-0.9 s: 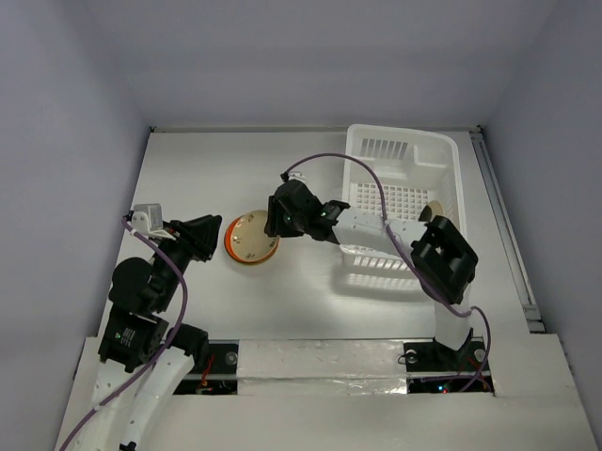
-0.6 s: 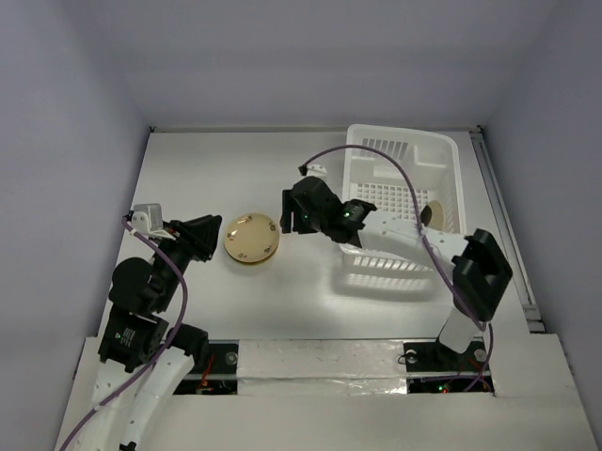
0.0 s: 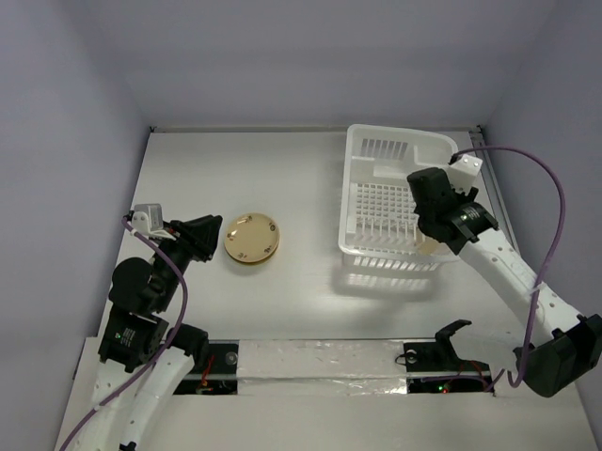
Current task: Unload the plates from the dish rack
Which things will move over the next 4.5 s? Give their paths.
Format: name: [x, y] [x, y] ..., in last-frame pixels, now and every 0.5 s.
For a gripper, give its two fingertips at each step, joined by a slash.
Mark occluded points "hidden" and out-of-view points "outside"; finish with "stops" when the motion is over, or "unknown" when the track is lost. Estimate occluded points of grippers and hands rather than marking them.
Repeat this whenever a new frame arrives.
cream plate with black patch: [430, 233] [430, 233] [428, 229] [433, 225] [419, 204] [331, 195] [252, 236] stops
left gripper: [221, 217]/[213, 215] [221, 217]/[213, 215] [221, 217]/[213, 215] [221, 217]/[213, 215] [221, 217]/[213, 215] [221, 217]/[210, 215] [224, 215]/[207, 214] [227, 215]/[204, 214] [232, 215]/[200, 215] [221, 204]/[185, 205]
right gripper: [422, 228]/[433, 232] [420, 223]/[429, 225] [420, 220]/[428, 223] [425, 216]/[431, 218] [412, 207]/[419, 209] [350, 203]/[355, 207] [270, 229]/[278, 232] [260, 234]/[278, 234] [321, 209]/[330, 227] [442, 200]/[444, 204]

